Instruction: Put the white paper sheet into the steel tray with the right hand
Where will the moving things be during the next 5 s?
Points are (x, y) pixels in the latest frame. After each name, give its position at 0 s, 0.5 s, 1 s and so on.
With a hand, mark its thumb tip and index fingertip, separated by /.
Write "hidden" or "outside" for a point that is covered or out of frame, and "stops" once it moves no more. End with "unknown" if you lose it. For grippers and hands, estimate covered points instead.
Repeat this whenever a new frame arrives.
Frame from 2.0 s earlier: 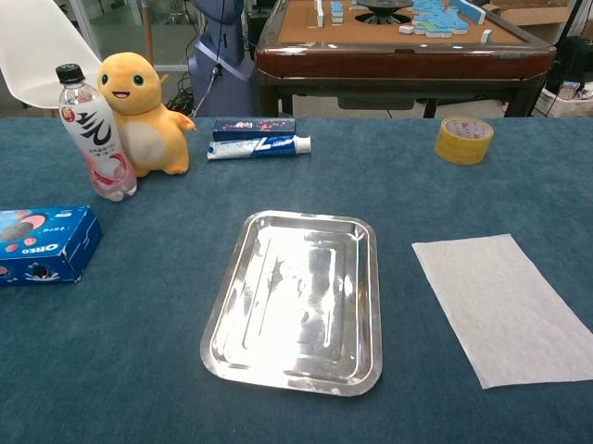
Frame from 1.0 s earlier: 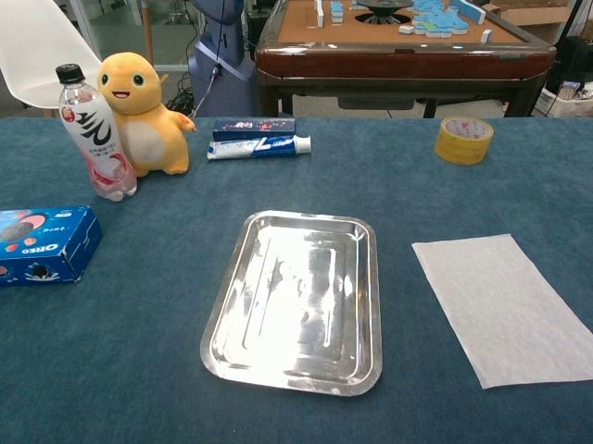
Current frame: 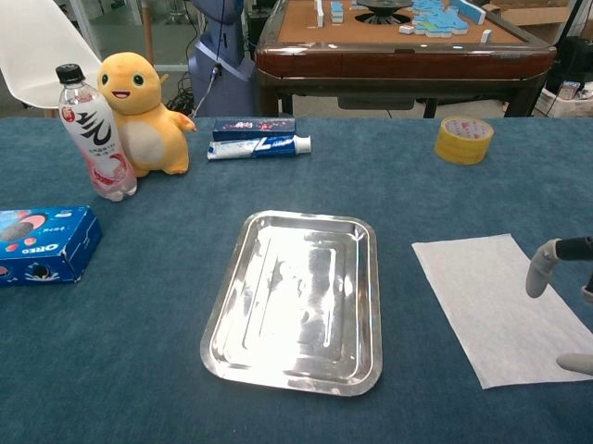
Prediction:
white paper sheet: (506, 311) (506, 311) (506, 311) (506, 311) (506, 311) (506, 311) (504, 305) (499, 291) (497, 278) (495, 255) (503, 212)
right robot hand: (559, 361)/(533, 294) (559, 389)/(531, 323) (552, 397)/(525, 332) (543, 399)/(518, 336) (537, 400)/(514, 339) (534, 392)/(512, 333) (528, 378)/(514, 329) (525, 346)/(519, 327) (530, 316)/(532, 309) (530, 258)/(534, 253) (510, 192)/(513, 187)

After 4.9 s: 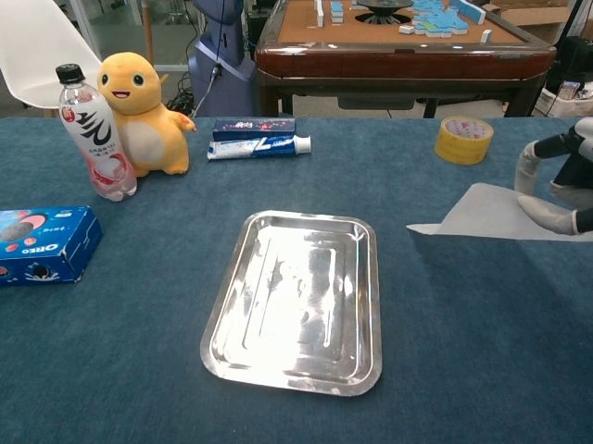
white paper sheet: (507, 216) (486, 194) (425, 178) (361, 169) (323, 181) (310, 199) (317, 212) (323, 209) (323, 209) (318, 224) (299, 296)
right robot hand: (520, 199)/(524, 194) (469, 163)/(473, 157) (408, 131)/(412, 127) (345, 126)/(348, 121) (301, 143)/(306, 140) (285, 164)/(290, 161) (292, 183)/(298, 180) (302, 180)/(308, 178) (303, 181)/(308, 178) (302, 188)/(305, 175) (304, 222)/(295, 160)

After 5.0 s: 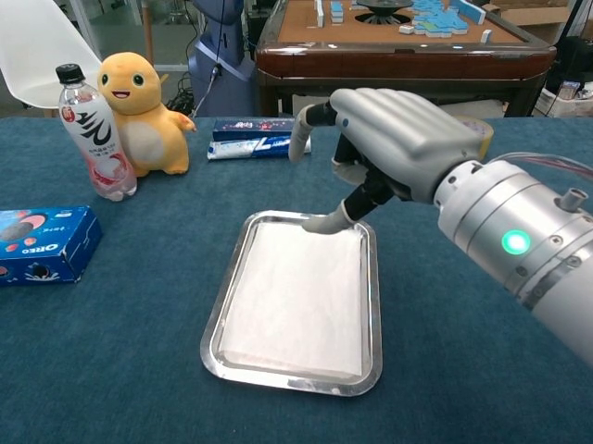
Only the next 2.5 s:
right robot hand: (304, 225)/(295, 159) (334, 206)/(341, 162) (455, 212)/(461, 170) (557, 228)/(560, 186) outside outside

